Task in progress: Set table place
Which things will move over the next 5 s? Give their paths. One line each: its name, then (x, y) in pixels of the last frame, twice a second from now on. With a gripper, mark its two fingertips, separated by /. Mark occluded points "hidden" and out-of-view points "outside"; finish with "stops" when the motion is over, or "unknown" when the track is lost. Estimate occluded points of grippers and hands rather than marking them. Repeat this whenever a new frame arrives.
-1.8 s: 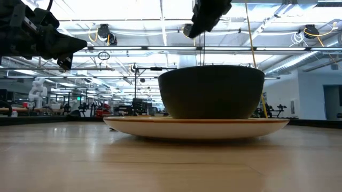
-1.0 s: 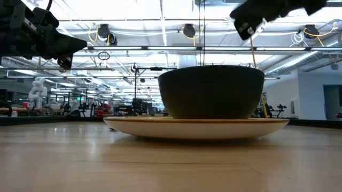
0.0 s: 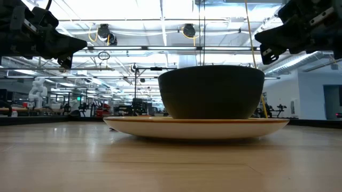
robot's left gripper: (86, 45)/(86, 44) (87, 46)/(87, 45) (87, 48)/(87, 47) (87, 48)/(87, 47) (87, 42)/(87, 41) (87, 39)/(87, 38) (90, 39)/(90, 38) (91, 28)/(90, 27) (110, 24)/(111, 14) (112, 60)/(118, 53) (111, 88)/(120, 82)
robot's right gripper: (250, 38)/(250, 38) (259, 48)/(259, 48) (260, 51)/(260, 51) (260, 49)/(260, 49) (260, 49)/(260, 49) (260, 49)/(260, 49) (260, 49)/(260, 49) (259, 49)/(259, 49) (259, 49)/(259, 49) (260, 53)/(260, 53) (260, 53)/(260, 53)

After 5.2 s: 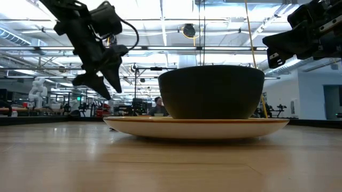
fork with teal handle: (135, 127) (135, 127) (135, 127) (135, 127) (135, 127) (135, 127) (126, 127) (117, 127) (111, 126) (107, 126) (105, 123)
robot's left gripper: (110, 98)/(120, 91) (115, 106)/(124, 100) (114, 114)/(123, 112) (119, 113)/(130, 110) (117, 122)/(128, 120) (117, 124)/(128, 123) (110, 125)/(119, 125) (102, 125)/(110, 126) (96, 125)/(104, 126) (98, 125)/(103, 126) (101, 126)/(101, 126)

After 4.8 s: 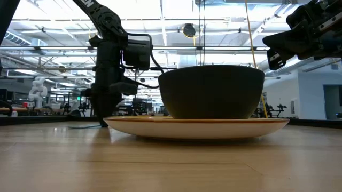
fork with teal handle: (103, 125) (107, 121) (127, 95) (132, 87) (129, 74) (120, 46) (112, 19) (100, 5) (96, 10) (95, 19) (87, 28)
robot's left gripper: (100, 126)/(101, 126) (107, 119)/(107, 120) (126, 90)/(126, 90) (131, 85)/(131, 85) (132, 69)/(132, 69) (120, 20)/(120, 20) (114, 12)/(114, 12) outside (98, 5)/(98, 5) (93, 13)/(93, 12) (87, 26)/(87, 26)

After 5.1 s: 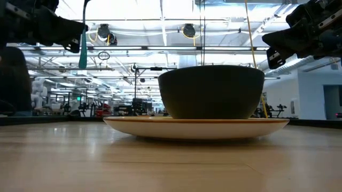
fork with teal handle: (84, 31) (84, 30) (82, 12) (85, 2) (92, 3) (91, 5) (95, 7) (111, 8) (139, 13) (129, 34) (126, 58)
robot's left gripper: (86, 27)/(85, 27) (86, 27)/(86, 27) (83, 6)/(82, 6) outside outside outside outside outside (145, 5)/(145, 5) (135, 33)/(135, 33) (131, 61)/(132, 61)

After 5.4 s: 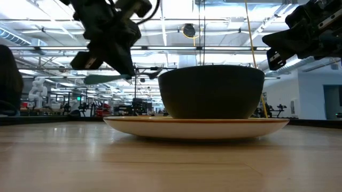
fork with teal handle: (123, 77) (131, 90) (130, 103) (131, 113) (138, 117) (150, 119) (154, 119) hidden hidden hidden hidden
white plate with orange rim: (196, 127) (196, 127) (196, 127) (196, 127) (196, 127) (196, 127) (194, 127) (190, 127) (186, 127) (174, 127) (174, 127)
dark bowl: (212, 93) (212, 93) (212, 93) (212, 93) (212, 93) (212, 93) (212, 93) (212, 92) (212, 92) (201, 92) (201, 92)
robot's left gripper: (131, 74)/(132, 74) (139, 88)/(139, 88) (142, 99)/(143, 99) (137, 107)/(137, 106) (144, 117)/(144, 117) (156, 121)/(156, 121) (158, 121)/(158, 121) (152, 124)/(156, 122) (146, 125)/(156, 120) (133, 106)/(144, 101) (131, 91)/(140, 86)

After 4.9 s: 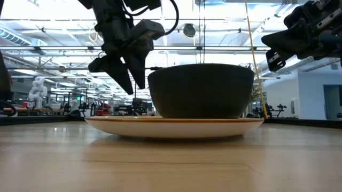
robot's left gripper: (131, 90)/(141, 85) (136, 87)/(137, 87) (145, 51)/(145, 51) (134, 26)/(134, 26) (130, 16)/(130, 16) (126, 5)/(126, 5) (117, 14)/(117, 14) (97, 19)/(97, 19) (93, 21)/(93, 21) (93, 30)/(93, 30) outside

